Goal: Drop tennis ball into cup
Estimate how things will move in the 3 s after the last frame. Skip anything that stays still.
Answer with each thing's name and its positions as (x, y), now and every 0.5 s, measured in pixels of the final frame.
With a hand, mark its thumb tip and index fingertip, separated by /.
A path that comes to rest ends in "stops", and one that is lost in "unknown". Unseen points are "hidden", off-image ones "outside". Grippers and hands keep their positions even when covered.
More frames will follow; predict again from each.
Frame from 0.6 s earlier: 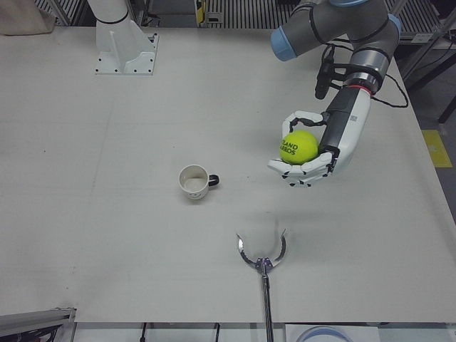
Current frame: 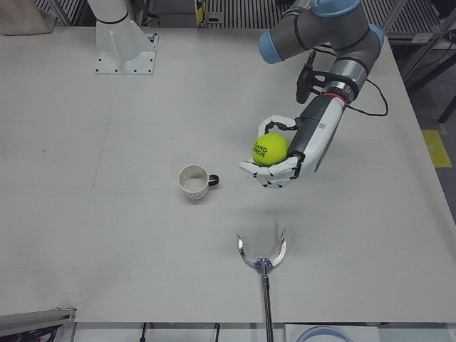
yellow tennis ball: (271, 150) (232, 152) (202, 153) (191, 152) (180, 152) (186, 164) (192, 177)
white robot hand: (259, 140)/(239, 165) (224, 142)/(201, 168) (196, 143)/(173, 174) (186, 142)/(167, 184) (176, 141)/(161, 195) (173, 143)/(159, 197) (171, 145)/(158, 197)

